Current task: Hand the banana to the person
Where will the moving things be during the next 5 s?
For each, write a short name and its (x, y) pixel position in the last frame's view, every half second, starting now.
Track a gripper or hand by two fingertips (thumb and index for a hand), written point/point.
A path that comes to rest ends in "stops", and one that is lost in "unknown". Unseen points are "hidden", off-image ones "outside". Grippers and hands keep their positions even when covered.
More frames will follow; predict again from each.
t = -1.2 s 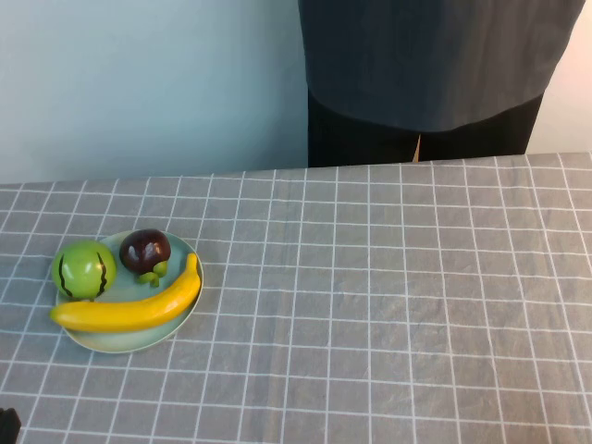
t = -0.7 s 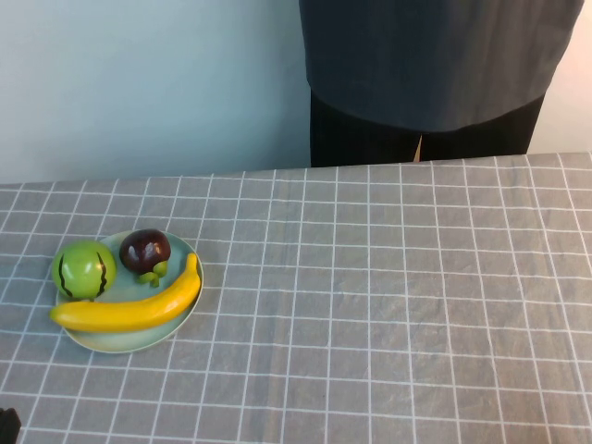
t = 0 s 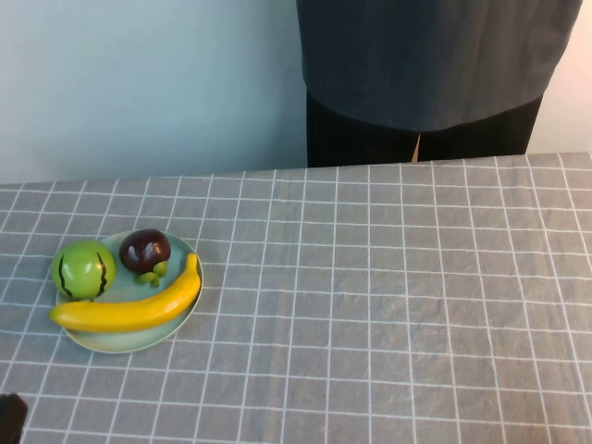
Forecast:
yellow banana: (134, 309) (134, 309) (134, 309) (134, 309) (134, 309) (134, 309) (132, 306) (179, 229) (285, 117) (297, 97) (284, 100)
person's hand: outside outside outside outside outside outside outside outside (222, 132)/(253, 178) (214, 130)/(246, 173) (203, 126)/(237, 167)
robot's left gripper: (3, 416)/(3, 416) (12, 400)/(12, 400) (48, 402)/(48, 402) (120, 345)/(120, 345) (99, 287)/(113, 323) (111, 292)/(116, 328) (118, 302)/(120, 331) (138, 256)/(143, 278) (285, 100)/(295, 125) (306, 131)/(314, 154) (261, 114)/(272, 136)

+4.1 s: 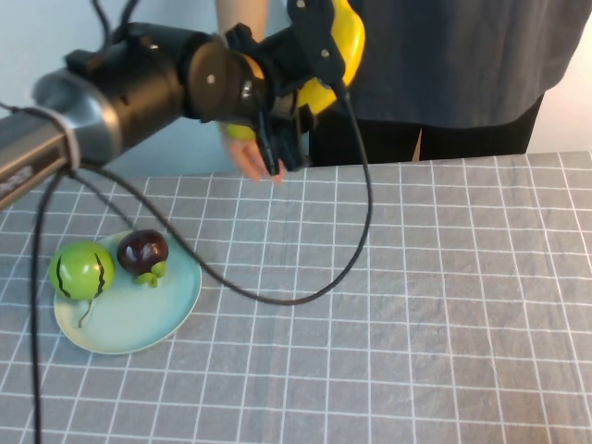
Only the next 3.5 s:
yellow banana: (308, 94) (295, 97) (282, 100) (271, 103) (271, 98) (273, 94) (281, 91) (287, 86)
person's hand: (222, 132)/(253, 178) (211, 129)/(244, 172) (201, 126)/(235, 166) (192, 124)/(226, 161) (208, 121)/(229, 147) (223, 119)/(235, 136) (231, 118)/(245, 135) (231, 110)/(248, 135)
robot's left gripper: (296, 96)/(306, 120) (299, 131)/(307, 154) (258, 112)/(268, 135) (212, 80)/(242, 126) (56, 122)/(61, 125) outside outside outside

